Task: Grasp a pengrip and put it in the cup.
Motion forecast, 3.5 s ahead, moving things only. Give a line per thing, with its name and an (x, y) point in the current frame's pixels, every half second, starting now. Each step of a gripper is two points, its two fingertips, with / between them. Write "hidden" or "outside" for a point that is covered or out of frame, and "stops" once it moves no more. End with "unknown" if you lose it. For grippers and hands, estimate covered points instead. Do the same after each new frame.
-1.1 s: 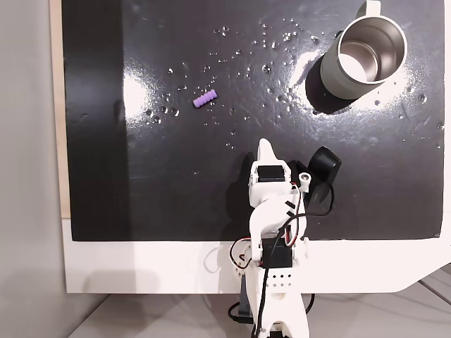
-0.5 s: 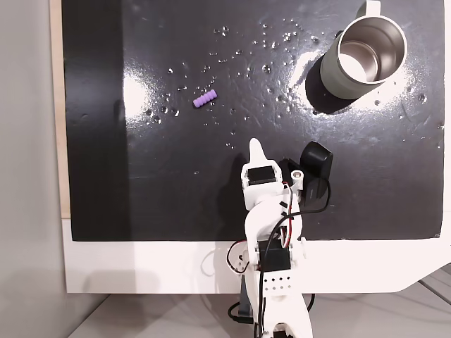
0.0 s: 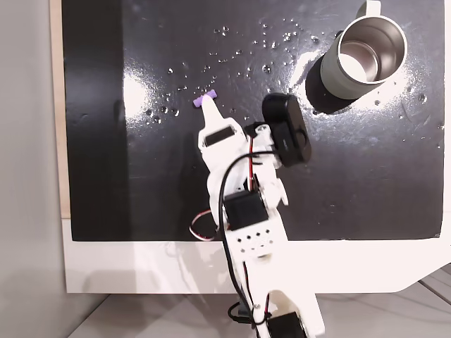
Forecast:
gripper: (223, 128)/(211, 100) (214, 110)/(206, 79) (208, 111)/(203, 84) (206, 116)/(203, 98) (205, 116)/(205, 115) (212, 100)/(211, 100) (302, 93)/(302, 93) (384, 65)/(384, 64)

